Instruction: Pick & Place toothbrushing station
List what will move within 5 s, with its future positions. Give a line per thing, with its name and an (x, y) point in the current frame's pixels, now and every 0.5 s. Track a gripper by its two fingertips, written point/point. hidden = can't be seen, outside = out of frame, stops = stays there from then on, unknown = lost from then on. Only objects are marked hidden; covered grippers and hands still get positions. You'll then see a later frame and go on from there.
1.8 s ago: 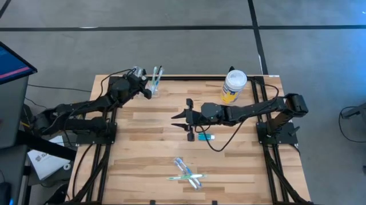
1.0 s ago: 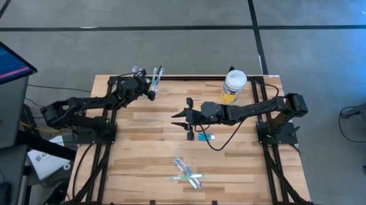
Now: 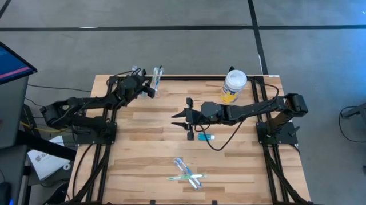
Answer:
green wrapped toothbrush: (187, 177) (187, 177) (187, 177) (187, 177) (187, 177) (187, 177) (187, 178) (187, 178) (186, 178) (184, 172) (179, 160)
robot's left gripper: (147, 78)/(151, 80) (151, 80)/(155, 82) (163, 93)/(165, 96) (168, 104)/(169, 108) stops
robot's right gripper: (171, 123)/(171, 118) (171, 123)/(171, 118) (172, 123)/(172, 118) (177, 136)/(176, 132) (185, 156)/(183, 152) (191, 171)/(189, 167) (192, 177)/(190, 173) (195, 177)/(193, 173) (196, 176)/(195, 174) (195, 172)/(195, 171) (188, 158)/(188, 158)

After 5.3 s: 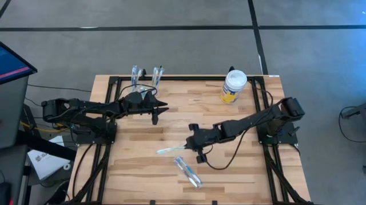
green wrapped toothbrush: (174, 149) (169, 134) (168, 124) (165, 113) (165, 105) (173, 98) (174, 95) stops
robot's left gripper: (168, 105)/(169, 108) (168, 104)/(169, 108) (168, 104)/(169, 108) (168, 104)/(169, 108) (168, 103)/(169, 107) (169, 98)/(170, 102) (167, 93)/(168, 98) (166, 89)/(167, 97) (170, 87)/(172, 95) (173, 88)/(174, 93) (174, 91)/(174, 91)
robot's right gripper: (185, 148)/(185, 147) (180, 134)/(180, 134) (177, 125)/(177, 125) (174, 117)/(174, 117) (173, 108)/(173, 108) (182, 103)/(182, 103) (181, 101)/(182, 100) stops

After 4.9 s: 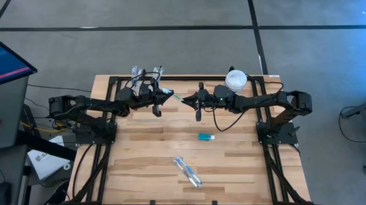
green wrapped toothbrush: (174, 95) (172, 95) (167, 95) (158, 89) (152, 86) (148, 83) (148, 84) (151, 85) stops
robot's left gripper: (174, 90)/(174, 91) (174, 91)/(174, 92) (167, 90)/(167, 91) (157, 85)/(158, 86) (152, 79)/(152, 79) (151, 77)/(151, 77) (152, 77)/(152, 77) (153, 80)/(153, 80) stops

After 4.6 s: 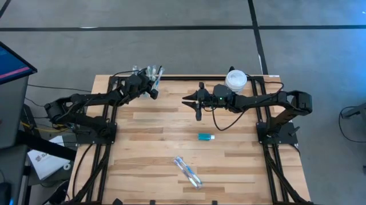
robot's left gripper: (153, 81)/(154, 81) (152, 82)/(153, 82) (152, 80)/(154, 81) (152, 78)/(156, 81) (153, 80)/(157, 83) (153, 77)/(158, 80) (152, 77)/(156, 81) (154, 92)/(157, 97) (161, 108)/(162, 113) (162, 114)/(163, 120) (162, 114)/(163, 120)
robot's right gripper: (182, 102)/(182, 99) (182, 102)/(182, 99) (182, 102)/(182, 99) (182, 102)/(182, 98) (182, 102)/(182, 99) (182, 102)/(182, 99) (182, 102)/(183, 99) (182, 109)/(182, 105) (184, 130)/(184, 126) (187, 153)/(186, 149) (185, 161)/(184, 158)

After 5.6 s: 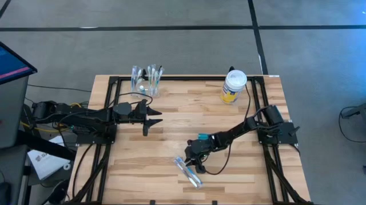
blue wrapped toothbrush: (190, 171) (190, 172) (190, 173) (190, 174) (190, 174) (190, 174) (190, 174) (190, 174) (190, 174) (185, 169) (179, 165)
robot's right gripper: (186, 166)/(185, 163) (187, 167)/(187, 164) (187, 168)/(187, 165) (187, 168)/(187, 165) (189, 169)/(189, 166) (188, 170)/(188, 167) (189, 171)/(189, 168) (188, 173)/(189, 170) (187, 171)/(188, 170) (183, 167)/(183, 166) (177, 163)/(177, 163)

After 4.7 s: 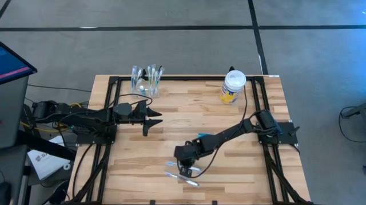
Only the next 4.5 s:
blue wrapped toothbrush: (184, 166) (176, 163) (176, 152) (175, 140) (167, 127) (163, 119) (160, 116) (158, 112) stops
robot's left gripper: (162, 115)/(163, 120) (162, 115)/(163, 120) (161, 116)/(162, 121) (162, 116)/(162, 121) (163, 117)/(162, 123) (161, 114)/(159, 121) (159, 112)/(158, 119) (158, 111)/(156, 118) (158, 108)/(157, 115) (160, 108)/(159, 115)
robot's right gripper: (181, 165)/(181, 165) (173, 161)/(173, 161) (172, 149)/(172, 149) (172, 137)/(172, 137) (165, 125)/(165, 125) (162, 118)/(162, 118) (159, 114)/(159, 114) (158, 110)/(158, 110) stops

